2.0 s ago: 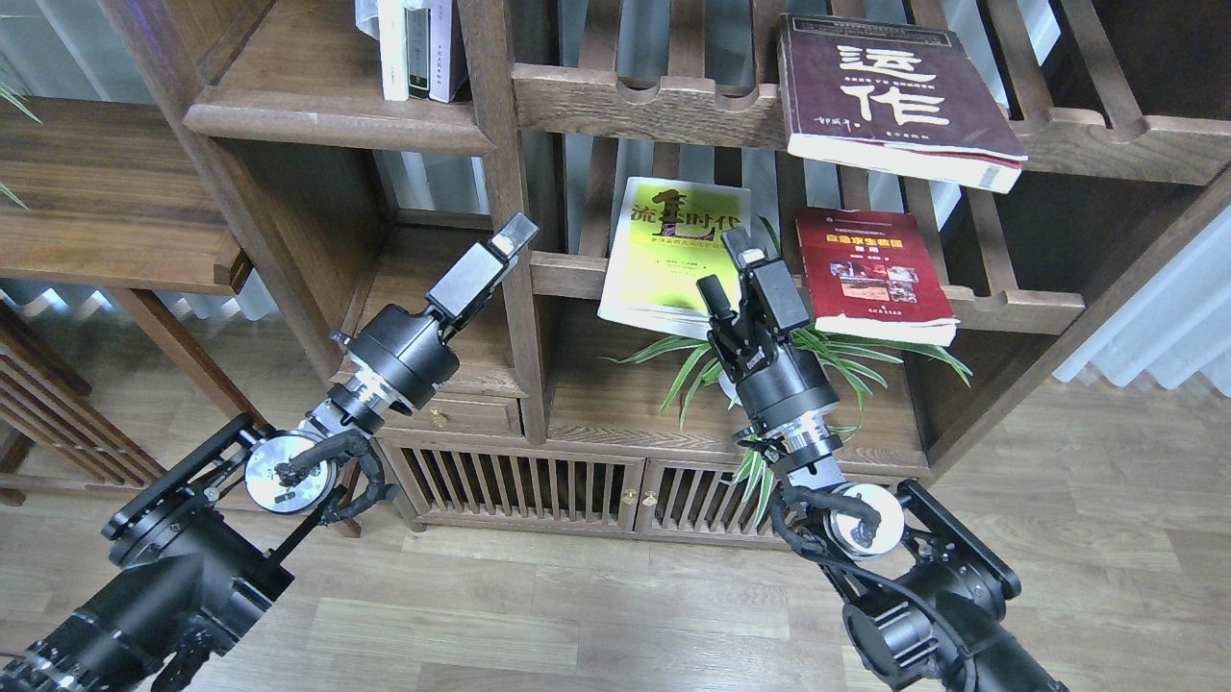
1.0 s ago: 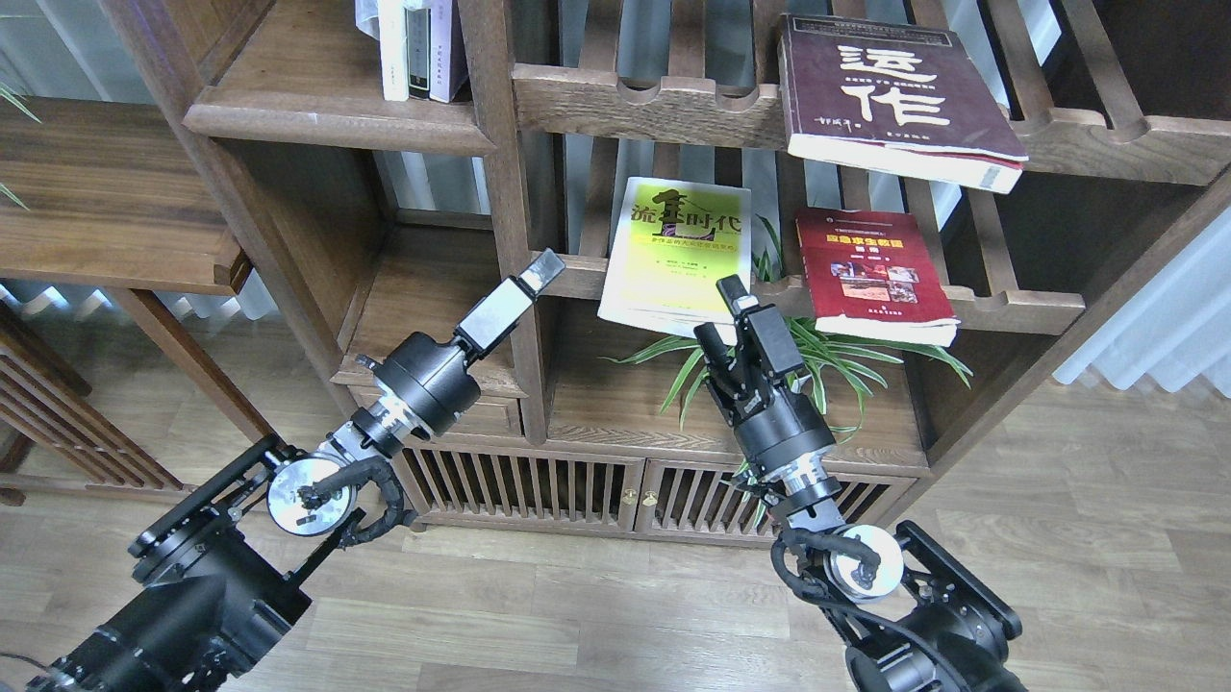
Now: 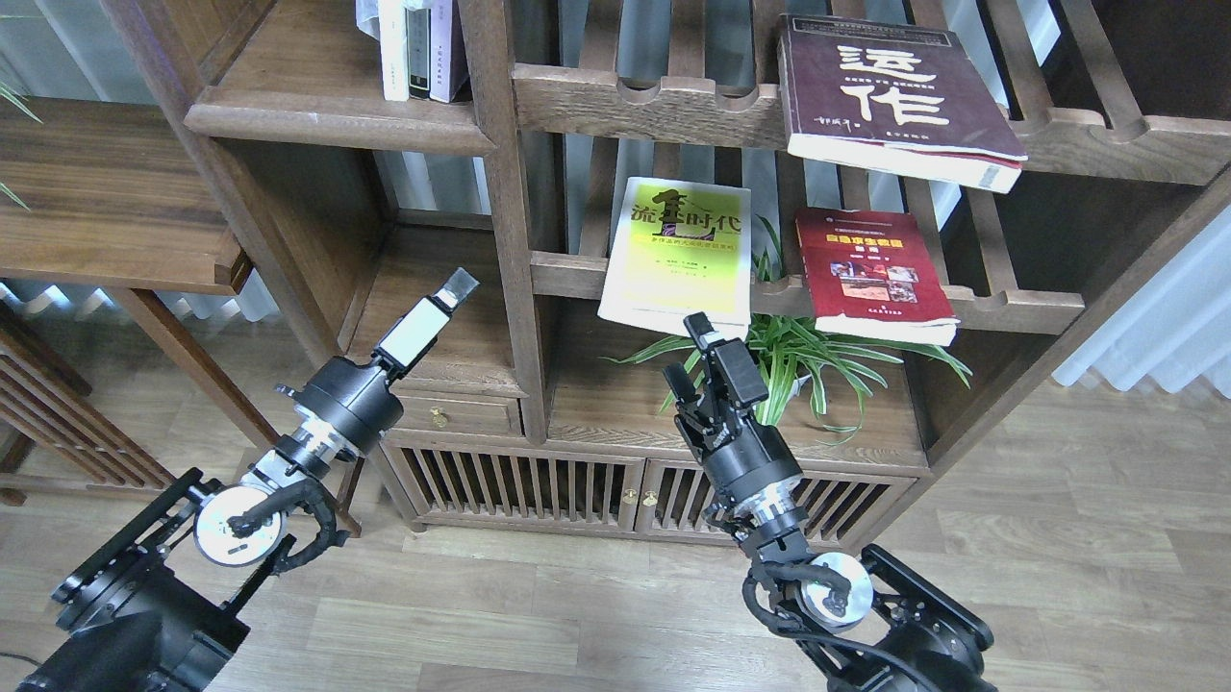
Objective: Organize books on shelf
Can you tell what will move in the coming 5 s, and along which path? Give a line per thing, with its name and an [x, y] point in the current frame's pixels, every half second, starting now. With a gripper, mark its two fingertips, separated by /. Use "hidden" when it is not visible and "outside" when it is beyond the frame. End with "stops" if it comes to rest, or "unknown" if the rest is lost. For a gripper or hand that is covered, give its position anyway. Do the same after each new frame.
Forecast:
yellow-green book: [677, 256] [677, 256] [677, 256] [677, 256] [683, 253] [685, 252] [667, 250] [654, 217] [653, 204] [691, 249] [649, 312]
robot's left gripper: [429, 261]/[497, 324] [428, 288]/[495, 350] [428, 297]/[495, 359] [430, 303]/[495, 364] [432, 310]/[497, 372] [430, 321]/[494, 383] [423, 346]/[487, 405] [395, 367]/[460, 420] [391, 352]/[457, 402] [398, 313]/[472, 350] [415, 325]/[499, 363]
robot's right gripper: [714, 333]/[640, 357] [697, 338]/[627, 364] [688, 279]/[618, 304] [728, 288]/[664, 307] [738, 296]/[689, 309] [716, 301]/[712, 301] [691, 296]/[687, 297] [678, 245]/[675, 246] [681, 237]/[677, 237] [725, 311]/[722, 311] [676, 370]/[672, 370]

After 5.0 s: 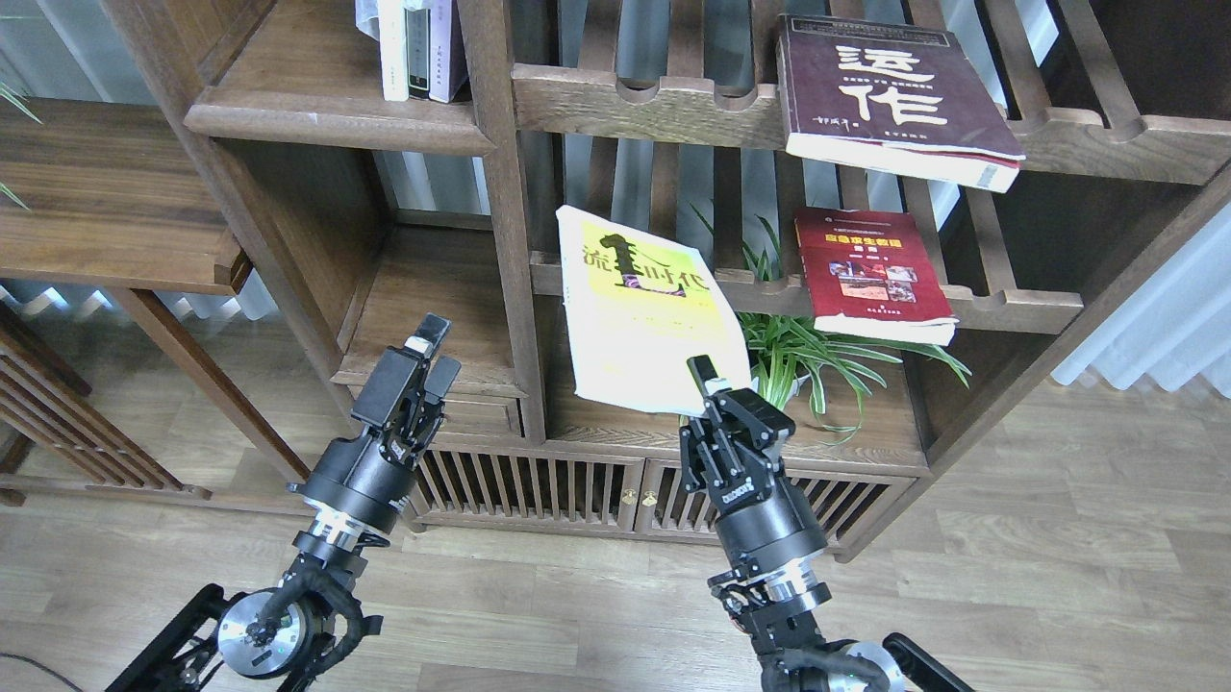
yellow-green book: [648, 313] [634, 395] [603, 433] [542, 479] [522, 498] [508, 511] [510, 511] [512, 510] [513, 510] [505, 509] [494, 481]
robot's left gripper: [415, 326]/[498, 363] [359, 364]/[440, 397] [373, 426]/[433, 466] [357, 464]/[413, 511] [403, 476]/[452, 527] [428, 473]/[476, 524] [482, 499]/[523, 553] [509, 514]/[513, 519] [505, 508]/[509, 513] [501, 510]/[506, 515] [477, 477]/[480, 481]
robot's right gripper: [675, 371]/[671, 372] [670, 431]/[666, 433] [620, 480]/[615, 482] [579, 511]/[574, 515] [557, 533]/[552, 537] [556, 533]/[551, 537] [556, 532]/[551, 537] [556, 533]/[551, 538] [580, 522]/[533, 560] [599, 510]/[529, 565] [659, 491]/[592, 535]

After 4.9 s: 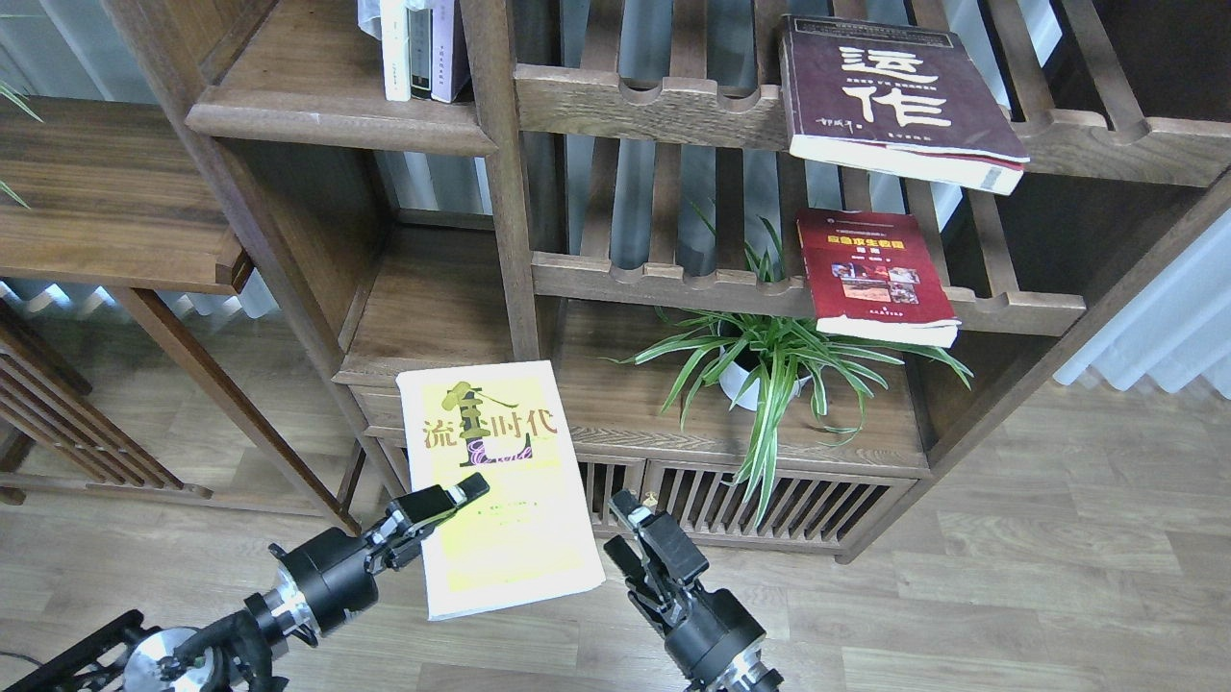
yellow-green book: [498, 486] [450, 419] [357, 258] [398, 93] [279, 36] [145, 29] [124, 34] [143, 30] [163, 21] [189, 19] [206, 12]
robot's left gripper: [484, 483]/[487, 487] [447, 408]/[450, 413] [343, 205]/[345, 206] [447, 91]/[448, 92] outside outside [86, 15]/[90, 17] [110, 1]/[114, 4] outside outside outside
robot's right gripper: [652, 494]/[585, 539] [706, 483]/[639, 523] [699, 488]/[633, 529] [690, 494]/[624, 537] [690, 493]/[624, 536] [686, 496]/[620, 540] [682, 495]/[616, 540] [670, 502]/[604, 549] [657, 509]/[593, 561] [649, 514]/[585, 567] [644, 516]/[581, 570]

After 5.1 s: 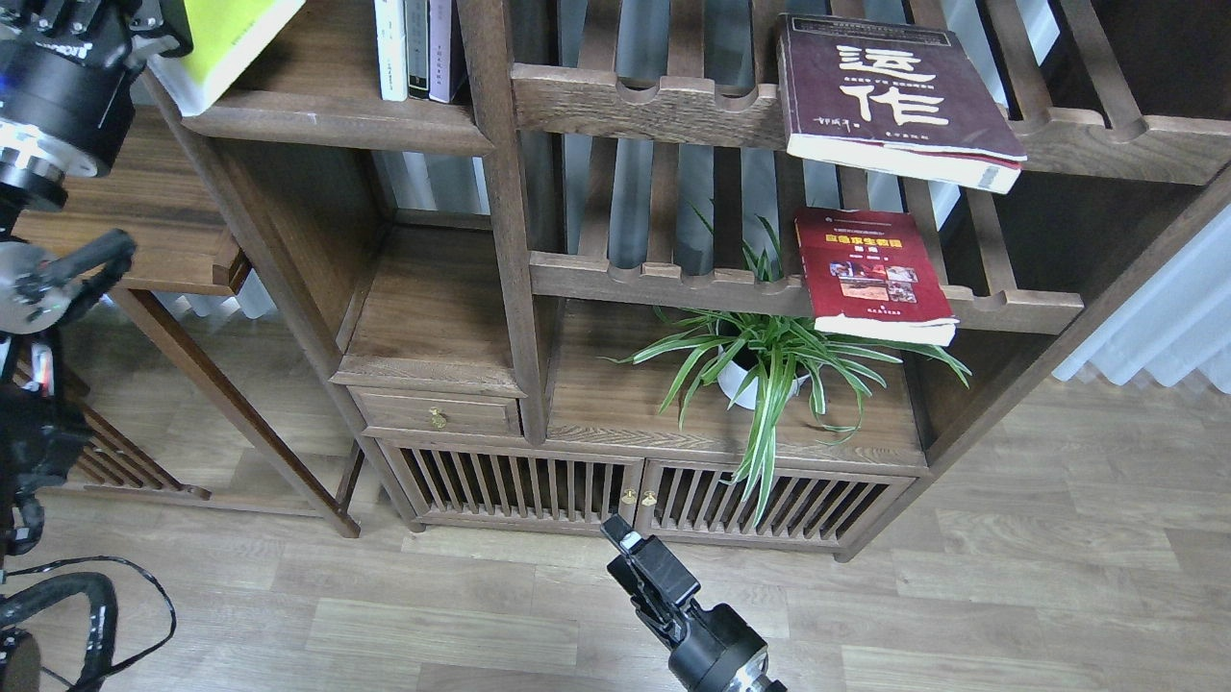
yellow-green book: [208, 12] [215, 34] [227, 27] [241, 19] [273, 12] [298, 17] [319, 17] [335, 16] [344, 15] stops
robot's right gripper: [644, 516]/[580, 570] [645, 517]/[581, 571] [644, 518]/[580, 572] [636, 531]/[572, 587] [634, 536]/[569, 592] [634, 538]/[568, 595] [630, 544]/[565, 602] stops

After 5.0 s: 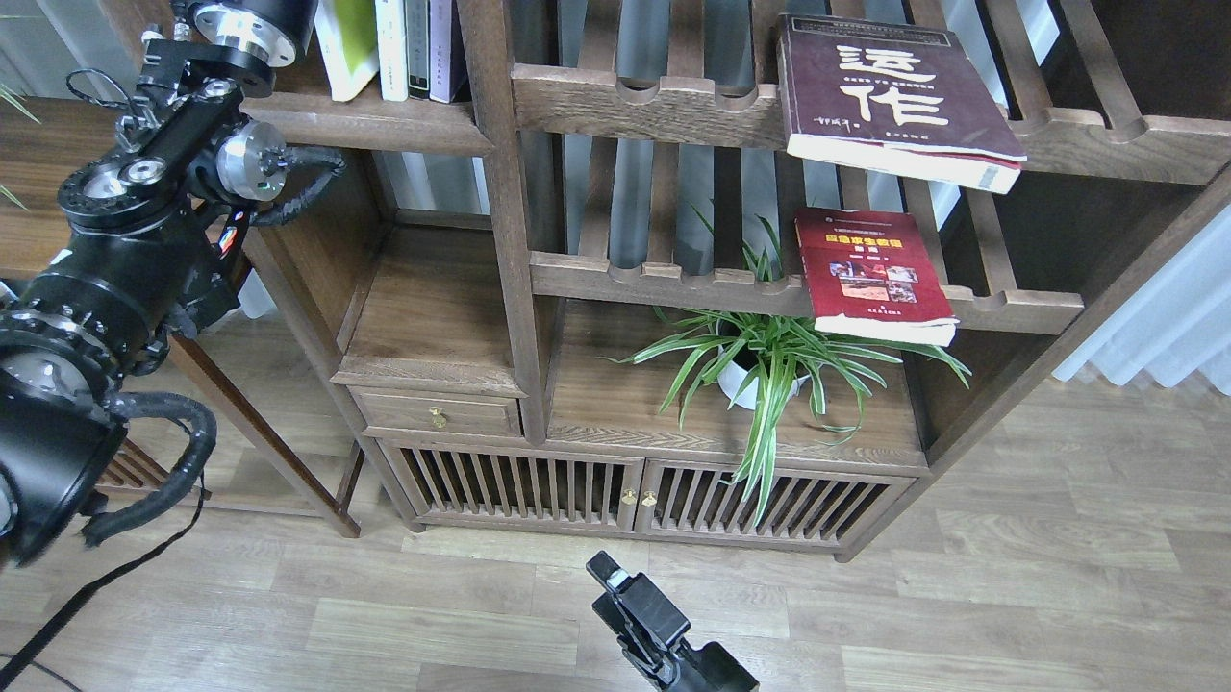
yellow-green book: [348, 23] [346, 25] [346, 25] [346, 25] [335, 24] [314, 20] stops
robot's left gripper: outside outside outside outside outside outside outside [427, 60]/[502, 134] [511, 291]/[573, 356] [450, 329]/[502, 398] [438, 322]/[482, 393]
robot's right gripper: [630, 551]/[565, 609] [629, 554]/[565, 613] [630, 560]/[566, 619] [630, 561]/[566, 620] [631, 563]/[567, 622] [638, 534]/[570, 589] [665, 464]/[590, 510] [707, 400]/[629, 437] [814, 378]/[735, 397] [868, 330]/[789, 338] [885, 334]/[806, 339]

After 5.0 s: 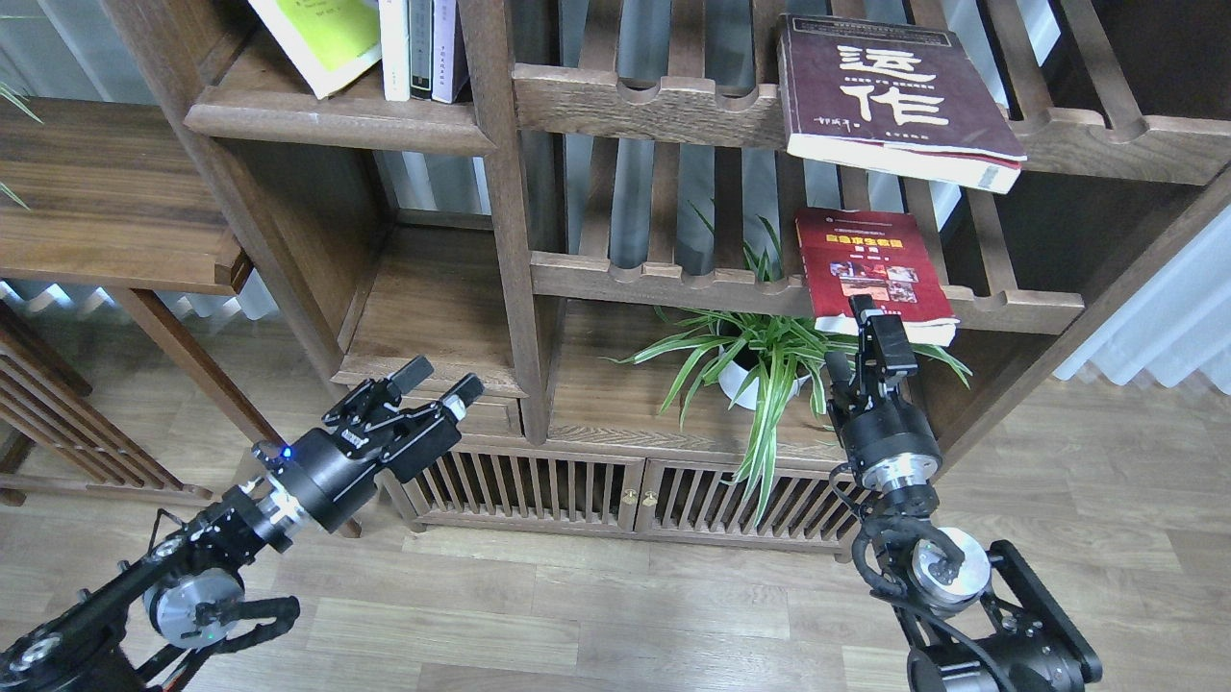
red book: [873, 275] [873, 275] [873, 275] [873, 273] [872, 268] [813, 290] [711, 333] [603, 386] [565, 414] [547, 447] [549, 443]
robot's left gripper: [437, 323]/[481, 394] [469, 337]/[509, 410] [484, 354]/[520, 428] [482, 361]/[518, 434] [464, 364]/[503, 436] [461, 346]/[523, 412] [449, 331]/[520, 391] [442, 374]/[510, 432] [481, 386]/[546, 441] [494, 391]/[546, 436] [522, 413]/[526, 417]
robot's right gripper: [885, 334]/[806, 338] [902, 343]/[838, 343] [916, 322]/[867, 319] [910, 301]/[905, 300] [938, 287]/[935, 286] [861, 333]/[858, 332] [730, 383]/[727, 383] [651, 421]/[647, 422] [600, 465]/[597, 467] [601, 479]/[597, 481] [601, 479]/[597, 481]

